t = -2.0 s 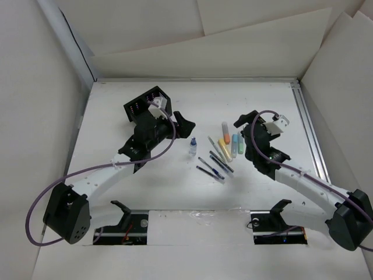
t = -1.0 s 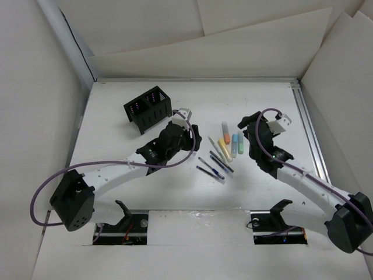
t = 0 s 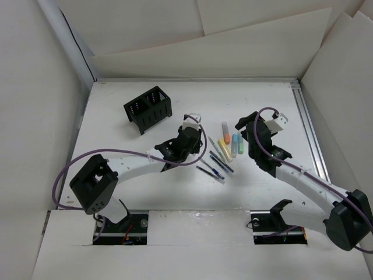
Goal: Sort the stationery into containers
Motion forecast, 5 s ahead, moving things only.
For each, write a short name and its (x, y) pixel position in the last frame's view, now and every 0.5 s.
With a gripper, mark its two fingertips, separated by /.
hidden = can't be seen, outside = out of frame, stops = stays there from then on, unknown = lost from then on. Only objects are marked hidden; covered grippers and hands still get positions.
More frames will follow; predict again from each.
left gripper: (189, 147)/(197, 148) (190, 145)/(197, 146) (174, 126)/(181, 127) (145, 102)/(151, 104) (135, 99)/(141, 102) (136, 106)/(144, 108) (134, 108)/(146, 113) (161, 123)/(167, 126) (186, 135)/(188, 137) stops
right gripper: (235, 127)/(242, 136) (234, 127)/(242, 136) (234, 127)/(242, 136) (233, 128)/(240, 136) (232, 128)/(239, 136) (230, 133)/(237, 140) (226, 144)/(232, 150) (219, 146)/(226, 150) (212, 148)/(220, 150) (212, 148)/(218, 148) (213, 149)/(217, 148)

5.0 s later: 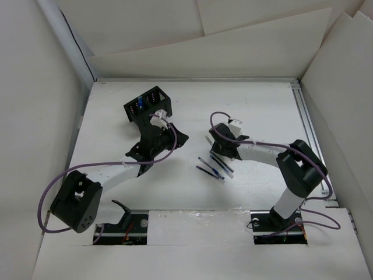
light grey pen: (214, 148) (215, 148) (216, 148) hidden hidden (211, 140) (204, 144) (203, 145) (201, 146) (187, 122) (152, 94)
dark grey pen: (221, 162) (221, 162) (221, 162) (219, 164) (216, 165) stops
left gripper: (187, 135)/(189, 138) (188, 135)/(190, 138) (190, 133)/(191, 135) (191, 133)/(192, 135) (194, 131)/(196, 133) (198, 131)/(200, 133) (201, 131)/(203, 133) (202, 131)/(203, 133) (202, 130)/(203, 132) (183, 106)/(184, 109) (147, 85)/(149, 87)
right gripper: (213, 149)/(217, 148) (213, 149)/(217, 148) (213, 148)/(216, 147) (211, 146)/(214, 147) (212, 145)/(214, 146) (210, 142)/(212, 145) (202, 143)/(204, 145) (201, 144)/(203, 147) (200, 145)/(207, 151) (204, 142)/(214, 152) (210, 138)/(220, 149)

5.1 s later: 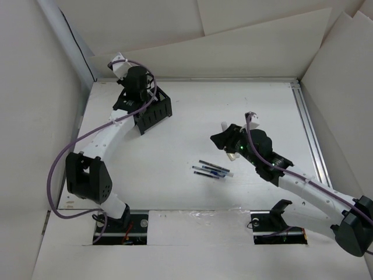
light grey pen: (148, 91) hidden hidden hidden (137, 109) stops
left gripper: (143, 83)/(146, 85) (142, 88)/(144, 90) (143, 94)/(148, 98) (162, 100)/(166, 108) (177, 109)/(179, 119) (179, 127)/(181, 132) (180, 134)/(182, 136) stops
right gripper: (210, 138)/(220, 149) (212, 138)/(221, 149) (214, 140)/(221, 150) (215, 150)/(221, 159) (215, 159)/(220, 165) (212, 161)/(217, 165) (211, 162)/(216, 166) (211, 163)/(215, 166) (210, 163)/(215, 166) (211, 164)/(215, 168) (211, 165)/(214, 170)

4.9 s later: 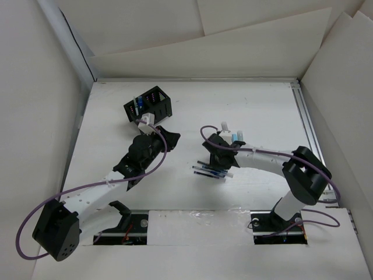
dark grey pen: (213, 167) (213, 167) (213, 166) (212, 158) (211, 149) (207, 147) (203, 146) (197, 138) (177, 107) hidden hidden
left gripper: (180, 134)/(181, 136) (179, 134)/(180, 136) (178, 134)/(180, 136) (179, 134)/(180, 137) (182, 135)/(183, 138) (191, 135)/(192, 137) (199, 134)/(200, 136) (198, 126)/(200, 129) (177, 99)/(179, 102) (140, 82)/(142, 84) (139, 90)/(142, 92)
right gripper: (211, 165)/(214, 170) (210, 165)/(214, 169) (210, 166)/(214, 169) (210, 164)/(214, 164) (209, 158)/(212, 159) (205, 155)/(208, 156) (202, 152)/(204, 154) (200, 150)/(207, 156) (204, 148)/(214, 159) (209, 145)/(219, 156) (210, 145)/(220, 156)

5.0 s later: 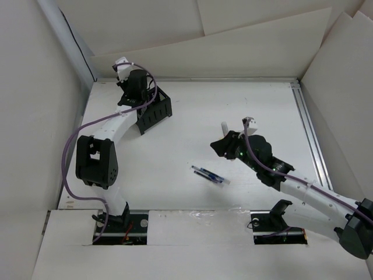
black pen with clear cap: (209, 179) (209, 179) (209, 179) (209, 179) (209, 179) (208, 180) (205, 178) (202, 174) (196, 169) (192, 164) (188, 155)
left gripper: (139, 90)/(142, 92) (135, 98)/(143, 101) (149, 109)/(155, 112) (163, 120)/(166, 123) (175, 132)/(177, 134) (174, 135)/(175, 138) (170, 139)/(171, 141) (168, 141)/(169, 144) (179, 145)/(180, 147) (190, 147)/(191, 149) (189, 142)/(190, 144)
right gripper: (210, 145)/(220, 156) (215, 148)/(224, 158) (214, 158)/(221, 167) (213, 169)/(219, 175) (213, 179)/(216, 183) (211, 181)/(214, 184) (207, 185)/(210, 187) (203, 183)/(206, 185) (196, 176)/(199, 178) (192, 170)/(195, 172) (190, 166)/(193, 170)

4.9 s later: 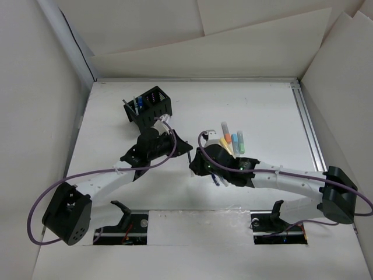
clear pen with blue grip: (210, 171) (210, 171) (210, 171) (210, 171) (210, 171) (210, 171) (210, 171) (205, 164) (200, 158) (197, 149) (180, 106)
black pen with clear cap: (190, 160) (169, 112) hidden hidden hidden hidden (135, 109) stops
left gripper: (192, 146)/(193, 148) (166, 103)/(168, 106) (144, 83)/(146, 86) (139, 91)/(142, 93) (137, 92)/(144, 96) (145, 110)/(149, 114) (162, 123)/(164, 126) (183, 133)/(184, 136) (199, 142)/(201, 144) (203, 138)/(205, 140) (179, 96)/(180, 99)
right gripper: (189, 166)/(192, 169) (200, 166)/(207, 175) (209, 166)/(217, 178) (212, 165)/(219, 177) (212, 173)/(218, 183) (211, 179)/(217, 185) (209, 181)/(213, 185) (204, 175)/(207, 177) (200, 167)/(202, 169) (200, 166)/(206, 172) (210, 167)/(218, 178)

